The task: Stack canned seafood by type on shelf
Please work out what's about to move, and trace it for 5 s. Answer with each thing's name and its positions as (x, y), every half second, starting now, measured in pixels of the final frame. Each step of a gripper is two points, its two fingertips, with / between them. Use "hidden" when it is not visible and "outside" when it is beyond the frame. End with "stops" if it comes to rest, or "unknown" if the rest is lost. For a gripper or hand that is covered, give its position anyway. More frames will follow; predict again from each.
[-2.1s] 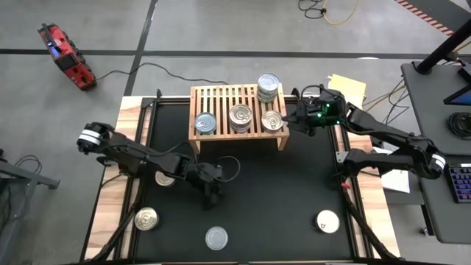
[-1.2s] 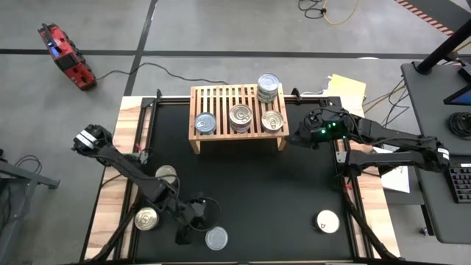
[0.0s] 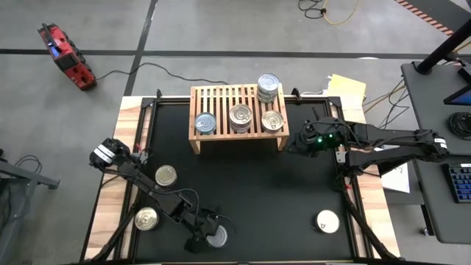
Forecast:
blue-silver can: (216, 236) (216, 222) (220, 211) (222, 199) stops
left gripper: (204, 249)/(223, 227) (208, 235)/(222, 213) (210, 225)/(224, 201) (214, 212)/(223, 187) (205, 210)/(214, 188) (212, 205)/(215, 202) (212, 200)/(214, 197) (213, 198)/(215, 196) (214, 201)/(216, 198) (215, 204)/(218, 201) (215, 207)/(218, 204)
right gripper: (286, 146)/(288, 152) (287, 152)/(289, 158) (285, 152)/(287, 158) (283, 152)/(286, 158) (271, 163)/(274, 171) (258, 177)/(262, 184) (243, 184)/(247, 190) (234, 188)/(238, 195) (233, 189)/(236, 196) stops

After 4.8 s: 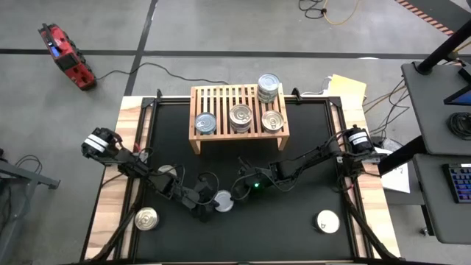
left gripper: (216, 206)/(219, 203) (214, 207)/(216, 204) (212, 208)/(213, 205) (209, 208)/(211, 205) stops
right gripper: (230, 191)/(234, 198) (231, 192)/(234, 198) (231, 192)/(235, 199) (231, 192)/(234, 199) (229, 193)/(233, 199) (222, 197)/(225, 202) (221, 200)/(222, 204) stops

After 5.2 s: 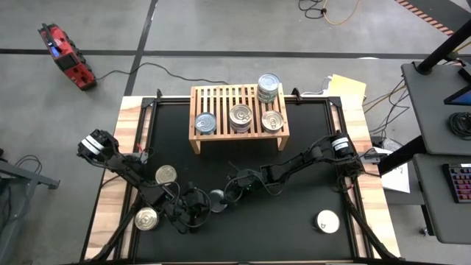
blue-silver can: (217, 201) (220, 199) (229, 191) (242, 153) (257, 98) (266, 75) (269, 76) stops
left gripper: (207, 209)/(208, 205) (206, 209)/(208, 206) (206, 208)/(207, 204) (211, 202)/(212, 197) (219, 192)/(219, 185) (224, 179)/(224, 173) (225, 174)/(224, 168) stops
right gripper: (218, 199)/(220, 204) (222, 197)/(224, 201) (233, 188)/(235, 193) (247, 151)/(249, 156) (262, 96)/(265, 101) (271, 73)/(275, 79) stops

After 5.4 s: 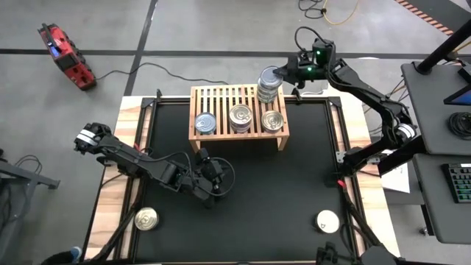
left gripper: (225, 173)/(224, 167) (225, 173)/(224, 167) (225, 173)/(224, 167) (226, 172)/(225, 166) (226, 172)/(225, 166) (226, 172)/(225, 166) (226, 171)/(225, 165) (227, 170)/(226, 165) (227, 170)/(226, 164) (229, 159)/(229, 153) (234, 134)/(233, 127)

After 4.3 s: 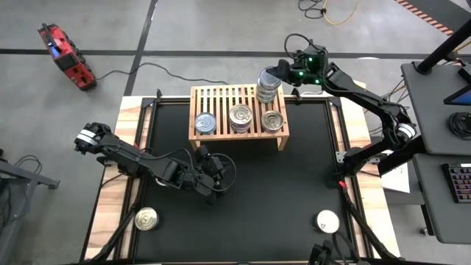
left gripper: (227, 169)/(227, 163) (232, 144)/(231, 138) (237, 118)/(236, 112) (246, 95)/(245, 89) (262, 86)/(261, 82) (264, 84)/(263, 80) (264, 82)/(262, 78) (263, 80)/(262, 76) (263, 77)/(262, 73) (257, 74)/(256, 70) (241, 89)/(240, 82)
right gripper: (266, 70)/(270, 77) (266, 70)/(270, 77) (266, 70)/(270, 77) (266, 70)/(270, 76) (265, 69)/(270, 76) (265, 69)/(270, 76) (265, 68)/(270, 75) (265, 66)/(270, 72) (265, 66)/(270, 72) (264, 66)/(269, 73) (271, 81)/(276, 90)

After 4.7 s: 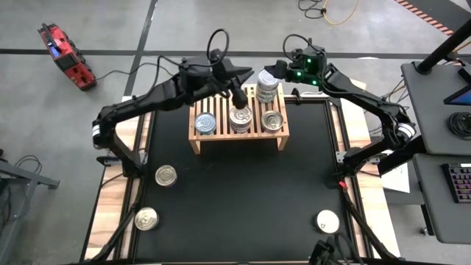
gold pull-tab can: (327, 222) (327, 222) (327, 222) (327, 222) (327, 222) (327, 222) (327, 224) (310, 216) (282, 202) (277, 198) (277, 198)
left gripper: (253, 73)/(252, 68) (233, 100)/(232, 91) (213, 127)/(212, 113) (198, 148)/(197, 130) (201, 147)/(197, 130) (202, 150)/(197, 133) (202, 151)/(197, 134) (209, 159)/(205, 141) (220, 172)/(219, 150) (246, 192)/(245, 171) (266, 208)/(264, 185)
right gripper: (264, 67)/(269, 73) (276, 90)/(281, 101) (288, 114)/(293, 130) (296, 140)/(302, 161) (301, 185)/(313, 207) (312, 212)/(325, 232) (314, 214)/(328, 234) (301, 206)/(313, 225) (277, 191)/(286, 210) (288, 170)/(290, 190) (299, 161)/(296, 182)

